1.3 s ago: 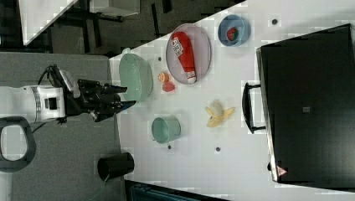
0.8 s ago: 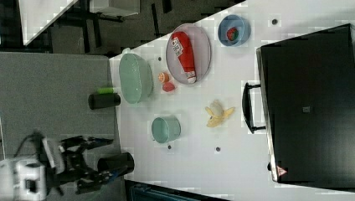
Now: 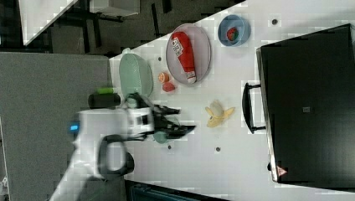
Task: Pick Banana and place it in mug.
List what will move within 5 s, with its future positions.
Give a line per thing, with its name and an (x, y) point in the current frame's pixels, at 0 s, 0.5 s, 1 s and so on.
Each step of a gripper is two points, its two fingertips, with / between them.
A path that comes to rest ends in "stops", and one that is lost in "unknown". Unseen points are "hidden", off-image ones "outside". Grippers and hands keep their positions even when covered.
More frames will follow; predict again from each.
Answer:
peeled toy banana: (218, 114) (218, 115) (218, 117) (213, 117) (204, 117) (189, 119) (150, 128) (129, 132) (137, 132) (152, 130) (163, 128)
black robot gripper: (180, 112)/(196, 127) (196, 113)/(209, 126) (211, 114)/(221, 124) (212, 115)/(221, 123) (203, 116)/(212, 123) (186, 118)/(195, 125) (146, 127)/(156, 135) (126, 131)/(135, 138) (132, 129)/(141, 139) (145, 127)/(155, 140) (150, 121)/(160, 138)

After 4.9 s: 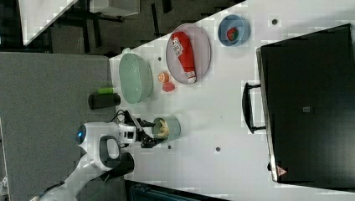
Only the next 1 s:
black robot gripper: (155, 124)/(165, 140) (132, 111)/(143, 133) (110, 98)/(124, 127)

